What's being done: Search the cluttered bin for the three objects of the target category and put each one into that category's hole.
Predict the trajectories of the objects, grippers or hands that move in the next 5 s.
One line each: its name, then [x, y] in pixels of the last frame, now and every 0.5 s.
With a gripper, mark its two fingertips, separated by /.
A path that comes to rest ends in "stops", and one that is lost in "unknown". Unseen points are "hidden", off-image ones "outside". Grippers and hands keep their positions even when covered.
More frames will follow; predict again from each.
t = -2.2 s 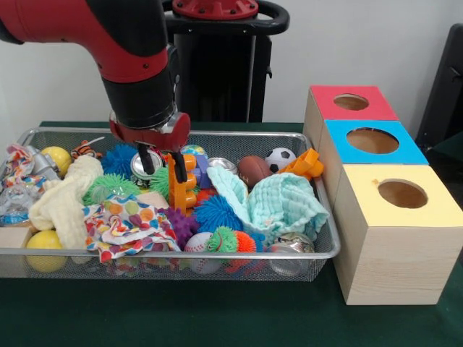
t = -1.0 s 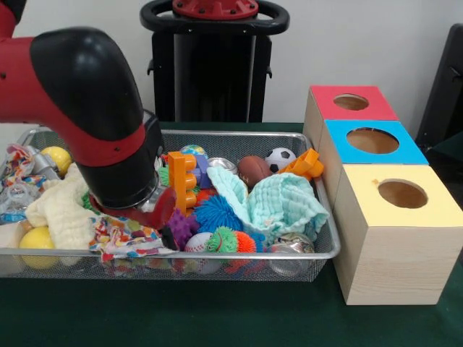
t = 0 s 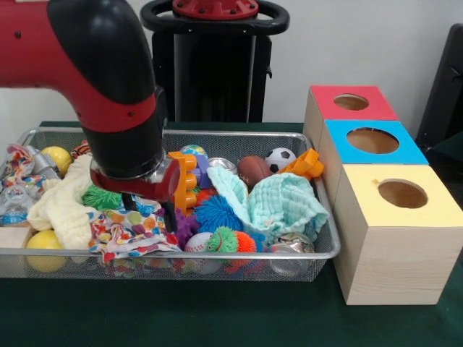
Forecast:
robot gripper: [132, 219]/[172, 231] [120, 201]/[160, 211] [118, 194]/[159, 204] [124, 202]/[166, 210] [122, 207]/[162, 214] [114, 208]/[152, 216] [108, 209]/[144, 218] [112, 210]/[150, 218] [115, 210]/[151, 218] [122, 211]/[144, 217] [128, 213]/[138, 215]

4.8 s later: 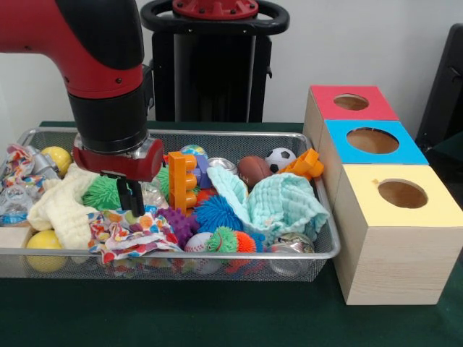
colorful polka-dot paper: [132, 233] [132, 233] [133, 233] [132, 228] [128, 222] [120, 225] [116, 222] [141, 197] [191, 175] [201, 157] [204, 145]
robot gripper: [128, 213]/[138, 215] [128, 213]/[138, 215] [132, 212]/[142, 215] [139, 204]/[150, 207] [135, 198]/[146, 201] [126, 193]/[137, 197] [122, 182]/[133, 185] [146, 155]/[158, 157] [183, 129]/[197, 131] [200, 111]/[213, 112] [208, 98]/[220, 99]

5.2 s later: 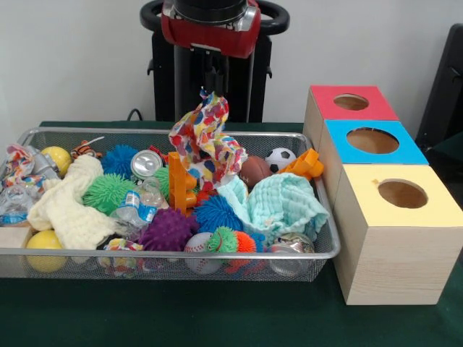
colorful polka-dot paper: [207, 142] [235, 140] [265, 134] [273, 130] [271, 129] [296, 129] [320, 128] [329, 129] [328, 134] [337, 137] [351, 133]
robot gripper: [210, 94]/[221, 96] [234, 92]/[245, 94] [269, 86]/[279, 88] [274, 81]/[285, 84] [273, 79]/[284, 82] [301, 82]/[311, 85] [328, 86]/[339, 89] [333, 90]/[343, 93] [330, 94]/[340, 97] [345, 97]/[356, 101] [368, 97]/[378, 101]

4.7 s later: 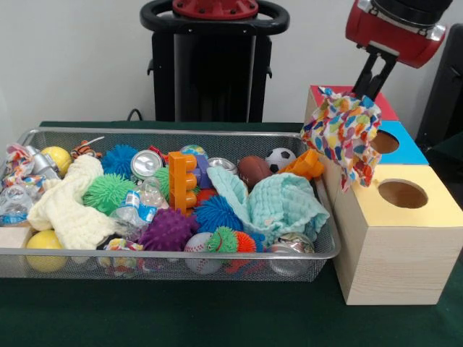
colorful polka-dot paper: [344, 134] [355, 132] [360, 130] [358, 129] [358, 130] [361, 136] [377, 140] [404, 140] [404, 141] [393, 152] [380, 167]
robot gripper: [358, 98]/[368, 101] [374, 96]/[385, 100] [383, 97]/[394, 101] [384, 99]/[395, 103] [390, 102]/[401, 106] [397, 116]/[408, 121] [416, 129]/[426, 135] [443, 139]/[453, 145] [443, 151]/[453, 157] [421, 166]/[432, 173] [404, 174]/[416, 181]

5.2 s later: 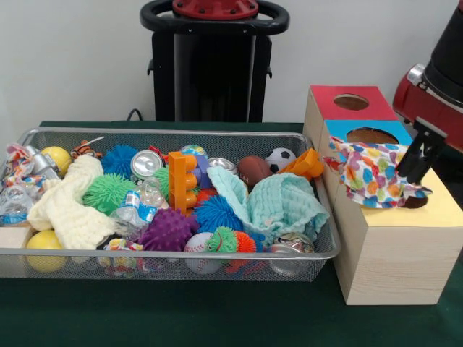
robot gripper: [402, 176]/[413, 182] [428, 181]/[439, 189] outside outside [409, 77]/[423, 85] [382, 79]/[396, 86] [352, 90]/[364, 96] [355, 90]/[367, 95] [353, 95]/[365, 102] [362, 105]/[375, 111] [370, 112]/[383, 118]

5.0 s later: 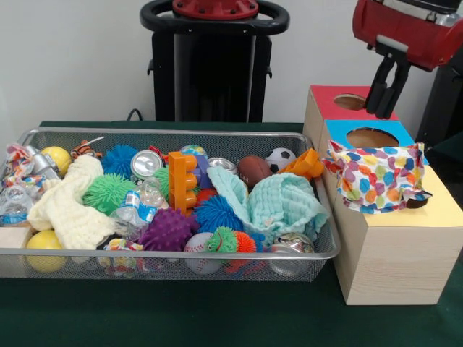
colorful polka-dot paper: [378, 177] [378, 177] [378, 177] [380, 176] [385, 178] [389, 179] [392, 176] stops
robot gripper: [370, 112]/[383, 118] [374, 133]/[387, 137] [359, 150]/[371, 155] [364, 163]/[375, 169] [369, 172]/[380, 177] [373, 175]/[384, 179] [377, 175]/[389, 179] [378, 178]/[390, 183] [376, 180]/[387, 186] [374, 185]/[386, 190] [376, 187]/[388, 192]

